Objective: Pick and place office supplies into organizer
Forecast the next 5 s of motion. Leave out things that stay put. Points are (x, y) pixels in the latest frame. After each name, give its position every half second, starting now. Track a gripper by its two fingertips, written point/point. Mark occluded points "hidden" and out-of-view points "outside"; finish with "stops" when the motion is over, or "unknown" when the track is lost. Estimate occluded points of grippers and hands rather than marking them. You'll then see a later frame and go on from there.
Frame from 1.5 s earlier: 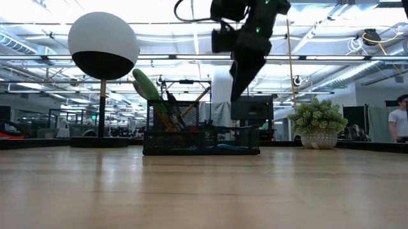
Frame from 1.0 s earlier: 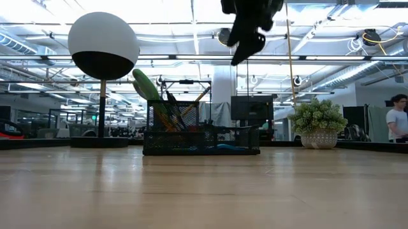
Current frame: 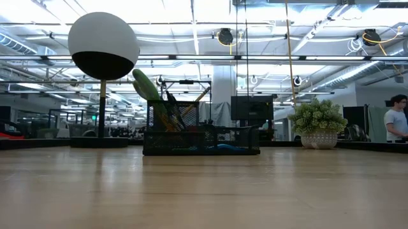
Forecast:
robot's left gripper: outside outside outside outside outside outside (101, 12)/outside (103, 19)/(102, 16) (102, 15)/(101, 13) (102, 21)/(102, 21) (102, 42)/(102, 42)
robot's right gripper: outside outside outside outside outside outside outside outside outside outside (313, 13)/(313, 13)

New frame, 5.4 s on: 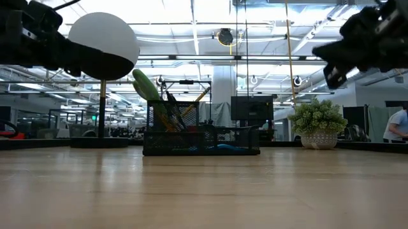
robot's left gripper: (101, 53)/(101, 53) (99, 64)/(99, 64) (99, 64)/(99, 63) (100, 61)/(99, 60) stops
robot's right gripper: (310, 63)/(310, 63) (322, 107)/(322, 107) (319, 110)/(319, 110) stops

